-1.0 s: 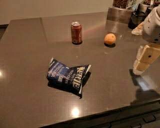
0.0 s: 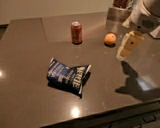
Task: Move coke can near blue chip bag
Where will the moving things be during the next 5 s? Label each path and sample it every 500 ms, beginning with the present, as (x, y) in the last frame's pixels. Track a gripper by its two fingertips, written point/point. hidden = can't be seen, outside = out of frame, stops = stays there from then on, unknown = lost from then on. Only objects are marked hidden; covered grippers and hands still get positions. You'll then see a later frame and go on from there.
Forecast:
red coke can: (76, 33) (76, 33) (76, 33) (76, 33) (76, 33) (76, 33) (76, 33) (75, 33) (74, 33) (73, 36) (74, 39)
robot gripper: (120, 58)/(124, 24) (104, 49)/(114, 21) (90, 43)/(103, 20) (81, 39)/(95, 19) (74, 37)/(88, 18) (69, 36)/(83, 19) (69, 34)/(79, 21) (69, 32)/(76, 24) (69, 32)/(75, 25) (69, 35)/(74, 26) (69, 39)/(74, 28)

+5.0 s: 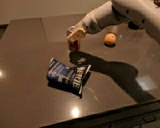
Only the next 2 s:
red coke can: (74, 39) (76, 45) (78, 50) (79, 54) (79, 54)
robot gripper: (69, 39)/(74, 28) (72, 45)/(76, 34) (74, 51)/(78, 39) (76, 57)/(79, 40) (76, 62)/(80, 35)

